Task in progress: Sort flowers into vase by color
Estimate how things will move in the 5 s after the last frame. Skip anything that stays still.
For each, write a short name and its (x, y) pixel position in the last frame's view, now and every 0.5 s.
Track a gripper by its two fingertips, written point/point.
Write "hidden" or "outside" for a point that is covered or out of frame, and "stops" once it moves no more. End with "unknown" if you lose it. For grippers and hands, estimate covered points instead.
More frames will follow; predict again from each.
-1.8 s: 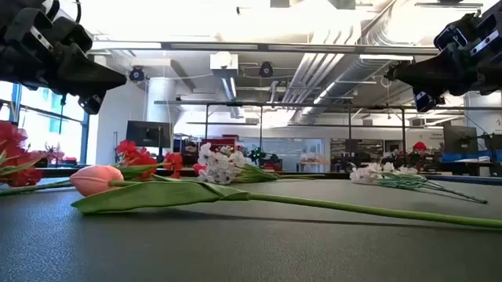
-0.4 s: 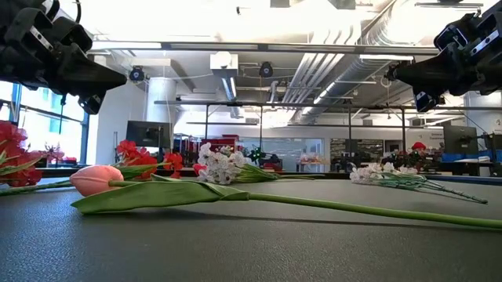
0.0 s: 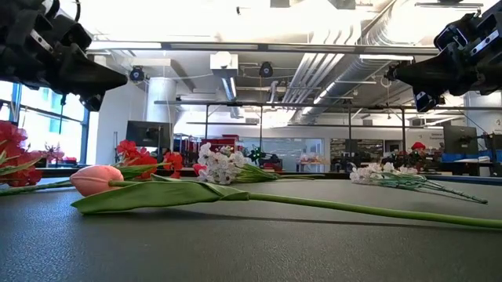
left gripper: (127, 78)/(127, 81) (131, 70)/(130, 74) (136, 61)/(136, 65) (137, 62)/(137, 65) (139, 49)/(140, 56) (152, 45)/(152, 55) (168, 75)/(166, 84) (169, 84)/(166, 92) (174, 76)/(171, 83) (179, 65)/(177, 70) (184, 53)/(184, 57)
right gripper: (394, 71)/(394, 76) (394, 71)/(394, 76) (385, 77)/(385, 80) (392, 80)/(392, 83) (389, 69)/(388, 78) (363, 68)/(370, 86) (392, 142)/(414, 144) (399, 178)/(421, 177) outside outside outside

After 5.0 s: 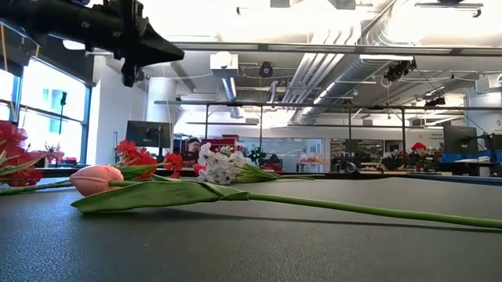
left gripper: (184, 53)/(184, 57) (229, 19)/(228, 24) (247, 2)/(246, 3) (251, 0)/(249, 0) (251, 0)/(249, 0) outside outside outside outside (441, 5)/(439, 9) (435, 1)/(433, 3)

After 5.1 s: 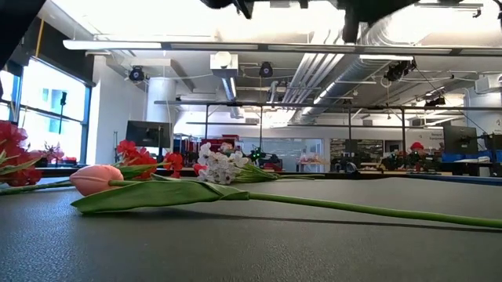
left gripper: (430, 0)/(427, 0) (370, 0)/(367, 0) (358, 8)/(355, 14) (357, 11)/(354, 18) (357, 11)/(354, 18) (360, 5)/(357, 12) (360, 6)/(356, 13) (360, 5)/(356, 12) (341, 2)/(338, 6) (320, 2)/(317, 5) (316, 5)/(311, 14)

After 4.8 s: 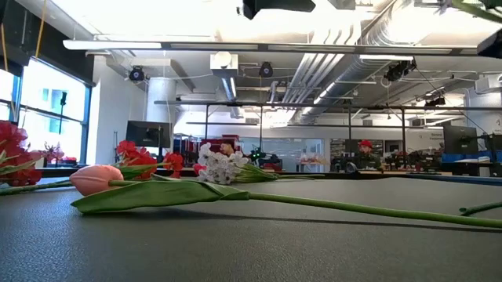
white flower sprig with dark green stems: (486, 6) (484, 9) (482, 11) (480, 14) (491, 5) hidden hidden hidden hidden hidden hidden
white flower bunch with light green stems: (235, 168) (235, 168) (235, 168) (235, 168) (235, 168) (235, 168) (235, 168) (234, 168) (229, 167) (232, 141) (254, 81)
red tulip: (231, 172) (231, 172) (231, 172) (231, 172) (231, 172) (231, 172) (231, 172) (231, 172) (229, 171) (254, 149) (317, 102)
red tulip: (482, 208) (468, 201) (454, 193) (441, 186) stops
pink glass vase: hidden hidden hidden (498, 158) (500, 177) hidden hidden hidden hidden hidden hidden
left gripper: (315, 4)/(312, 11) (316, 6)/(310, 18) (317, 9)/(309, 26) (318, 11)/(307, 33) (309, 12)/(298, 31) (295, 29)/(287, 43) (285, 66)/(276, 77) (264, 135)/(259, 141) (242, 170)/(245, 172) (242, 142)/(244, 144) (260, 76)/(263, 80)

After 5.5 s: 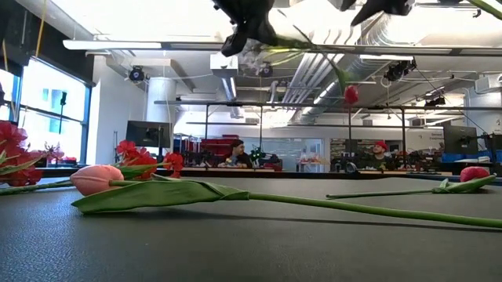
white flower bunch with light green stems: (271, 52) (274, 28) (271, 32) (264, 45) (255, 70) (254, 61) (258, 48) (259, 44) (257, 52) (260, 56) (267, 45)
red tulip: (332, 67) (338, 37) (330, 46) (334, 53) (333, 123) (322, 121) (321, 100) (318, 81) (309, 76) (304, 117) (307, 179)
left gripper: (275, 41)/(277, 45) (277, 19)/(278, 23) (276, 23)/(276, 27) (274, 34)/(273, 38) (262, 61)/(260, 65) (262, 50)/(260, 54) (266, 36)/(265, 40) (271, 30)/(270, 34) (270, 37)/(267, 42) (268, 41)/(265, 46) (280, 29)/(277, 34)
right gripper: (341, 10)/(351, 25) (325, 18)/(334, 33) (319, 34)/(326, 44) (333, 49)/(336, 51) (334, 54)/(337, 56) (321, 43)/(328, 53) (311, 52)/(320, 61) (314, 70)/(321, 75) (325, 80)/(329, 82) (322, 69)/(329, 72) (312, 42)/(321, 54)

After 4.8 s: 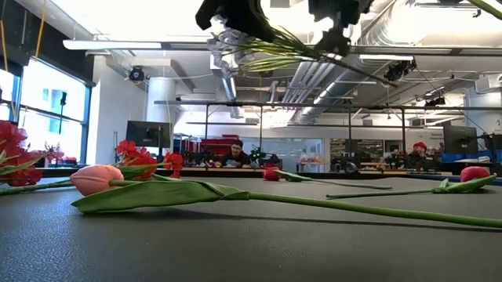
white flower sprig with dark green stems: hidden hidden hidden hidden hidden hidden hidden hidden hidden (478, 27) (466, 38)
white flower bunch with light green stems: (264, 52) (275, 33) (286, 22) (295, 14) (390, 13) (406, 13) hidden hidden hidden (474, 5) (480, 9)
left gripper: (275, 37)/(272, 42) (291, 15)/(288, 20) (300, 5)/(296, 10) outside outside outside outside outside outside outside outside
right gripper: (317, 58)/(329, 63) (304, 12)/(306, 38) (306, 11)/(307, 24) (306, 5)/(307, 11) outside outside outside outside outside outside outside

